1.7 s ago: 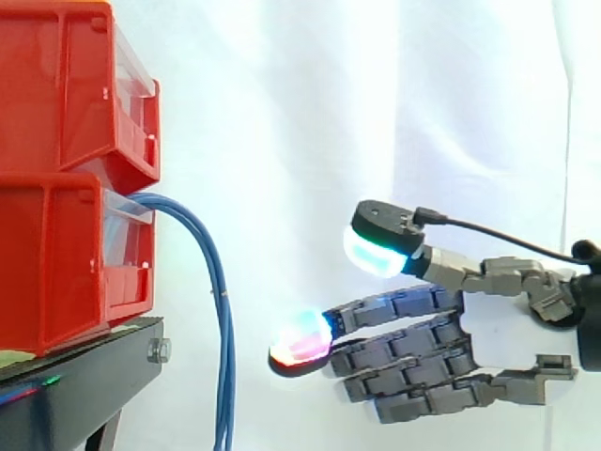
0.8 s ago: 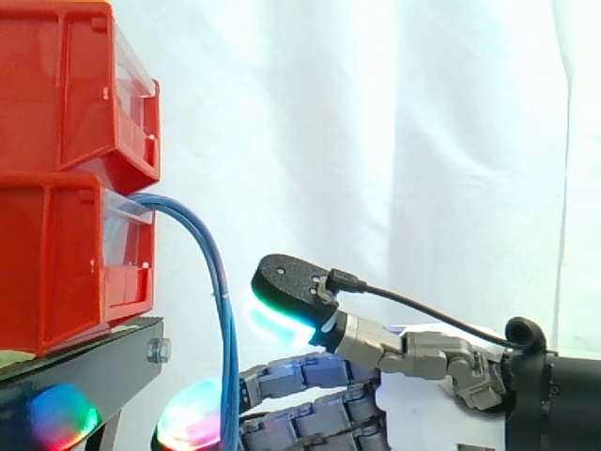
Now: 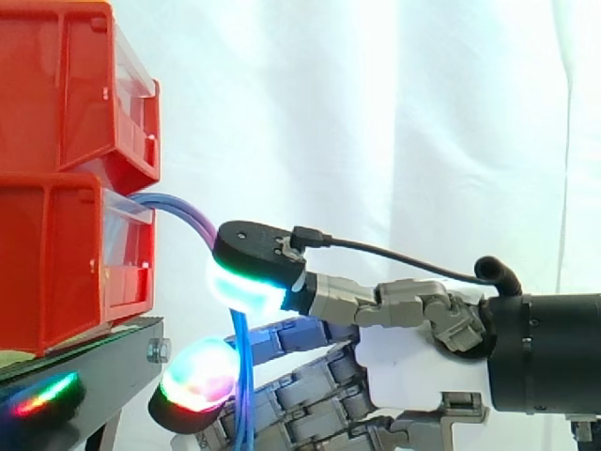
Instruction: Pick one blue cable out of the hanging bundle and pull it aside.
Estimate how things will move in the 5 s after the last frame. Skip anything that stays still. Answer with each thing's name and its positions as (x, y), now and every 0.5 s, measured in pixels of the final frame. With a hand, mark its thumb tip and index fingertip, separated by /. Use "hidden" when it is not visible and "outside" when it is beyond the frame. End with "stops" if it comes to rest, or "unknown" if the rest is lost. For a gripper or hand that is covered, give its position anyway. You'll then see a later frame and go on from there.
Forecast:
bundle of blue cables: (232, 289) (234, 288) (236, 288) (250, 284) (265, 280) (280, 276) (309, 247) (310, 246) (297, 247) (308, 241) (330, 236)
five-fingered robot hand: (225, 285)/(193, 368) (225, 261)/(194, 348) (225, 237)/(195, 327) (232, 231)/(210, 306) (238, 225)/(224, 286) (244, 220)/(239, 265) (273, 151)/(261, 216) (276, 154)/(263, 218) (262, 174)/(254, 221) (255, 165)/(257, 203) (273, 160)/(277, 199)

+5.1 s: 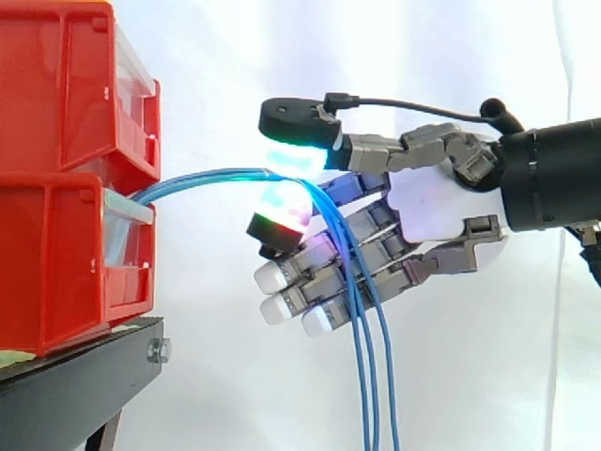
bundle of blue cables: (334, 235) (333, 228) (331, 221) (335, 216) (342, 214) (349, 211) (351, 210) (354, 214) (345, 226) (336, 237) (343, 237)
five-fingered robot hand: (278, 160)/(282, 199) (276, 146)/(280, 186) (273, 132)/(278, 173) (275, 126)/(280, 165) (278, 124)/(285, 162) (282, 122)/(290, 159) (283, 124)/(293, 164) (285, 130)/(294, 171) (295, 139)/(305, 183) (304, 147)/(316, 192) (301, 150)/(319, 190)

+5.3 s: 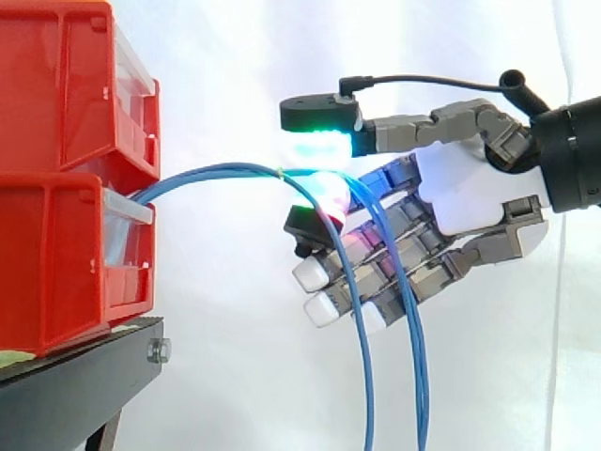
bundle of blue cables: (346, 237) (343, 227) (342, 225) (341, 227) (340, 228) stops
five-fingered robot hand: (301, 150)/(319, 189) (310, 116)/(327, 158) (316, 104)/(327, 157) (313, 113)/(327, 159) (310, 122)/(328, 162) (308, 121)/(327, 159) (309, 112)/(324, 155) (311, 114)/(325, 158) (314, 114)/(321, 157) (316, 129)/(311, 163) (314, 133)/(313, 168)

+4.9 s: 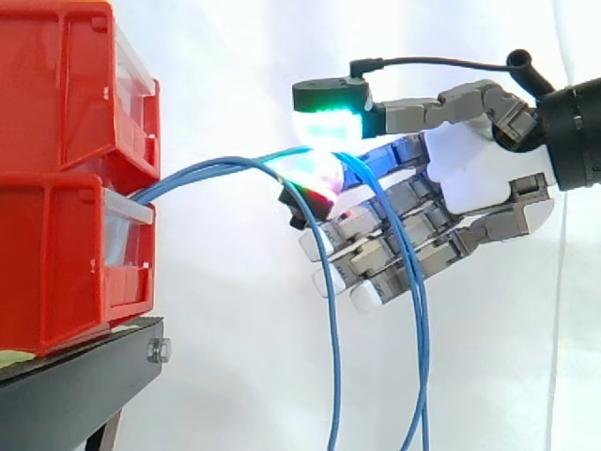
five-fingered robot hand: (313, 132)/(314, 167) (318, 138)/(312, 172) (317, 139)/(313, 173) (316, 139)/(315, 173) (316, 138)/(317, 172) (316, 137)/(319, 172) (319, 139)/(320, 173) (315, 113)/(319, 170) (313, 129)/(322, 171) (311, 123)/(320, 162) (310, 110)/(317, 150)

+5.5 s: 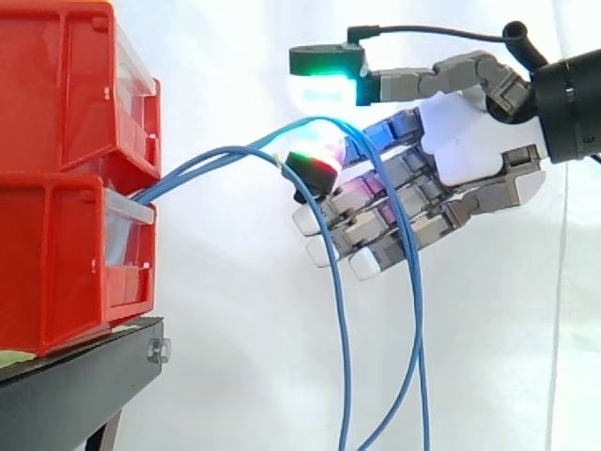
bundle of blue cables: (332, 218) (333, 215) (334, 211) (336, 210) (332, 210) (332, 210) (335, 216) (335, 218) (335, 219) (336, 216) (345, 208)
five-fingered robot hand: (308, 96)/(315, 137) (306, 90)/(315, 132) (306, 76)/(318, 120) (310, 77)/(318, 117) (321, 101)/(310, 116) (316, 92)/(306, 118) (316, 60)/(309, 138) (311, 96)/(311, 142) (311, 103)/(311, 142) (312, 74)/(312, 135) (313, 63)/(313, 117)

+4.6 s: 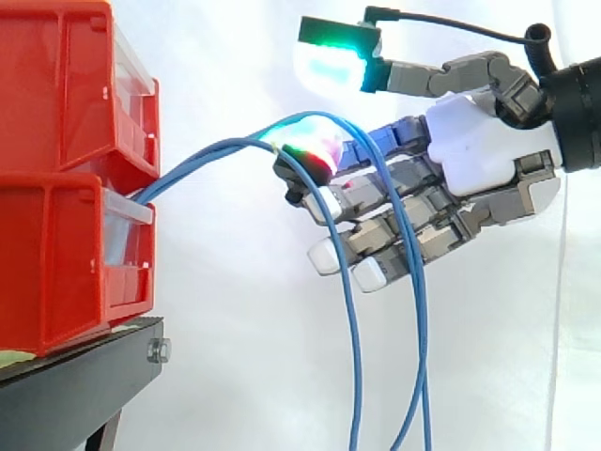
bundle of blue cables: (336, 215) (347, 207) (342, 210) (356, 209) (346, 213) (343, 210) (348, 214) (352, 215) stops
five-fingered robot hand: (313, 69)/(312, 133) (313, 61)/(313, 113) (321, 82)/(316, 116) (314, 73)/(318, 119) (316, 85)/(320, 126) (318, 75)/(320, 119) (332, 89)/(330, 127) (337, 90)/(334, 126) (327, 84)/(335, 129) (330, 84)/(338, 128) (334, 84)/(340, 128)

